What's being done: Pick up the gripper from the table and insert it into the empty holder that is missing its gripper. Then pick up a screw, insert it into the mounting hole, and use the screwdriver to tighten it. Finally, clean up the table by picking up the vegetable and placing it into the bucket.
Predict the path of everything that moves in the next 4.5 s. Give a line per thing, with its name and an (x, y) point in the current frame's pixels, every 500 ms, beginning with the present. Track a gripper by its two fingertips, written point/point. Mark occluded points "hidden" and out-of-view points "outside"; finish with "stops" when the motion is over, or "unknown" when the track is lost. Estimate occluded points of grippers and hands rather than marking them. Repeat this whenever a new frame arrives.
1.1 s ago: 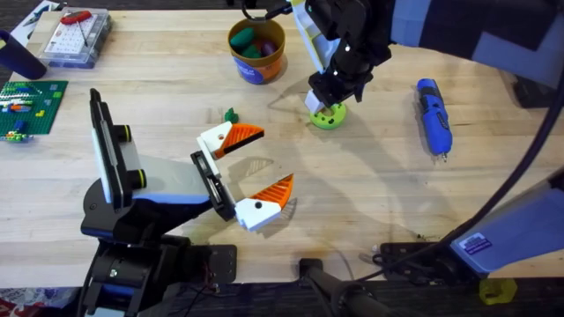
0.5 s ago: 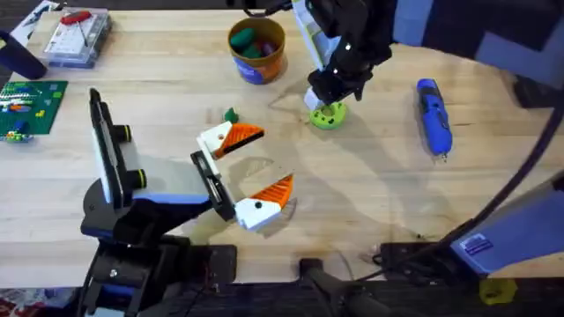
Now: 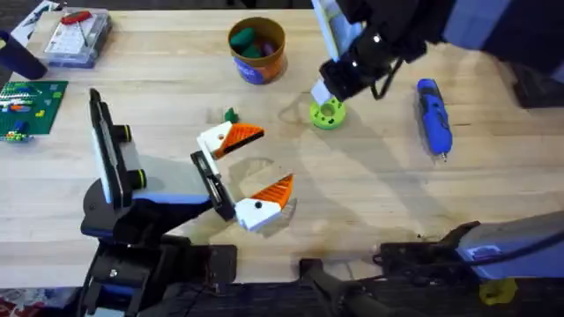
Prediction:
robot's right gripper: (328, 96)/(340, 89) (335, 122)/(346, 115) (330, 126)/(341, 120) (328, 127)/(339, 121) (327, 125)/(337, 119) (326, 125)/(337, 119) (332, 121)/(332, 121) (332, 122)/(332, 122) (337, 82)/(337, 82) (329, 55)/(329, 55)

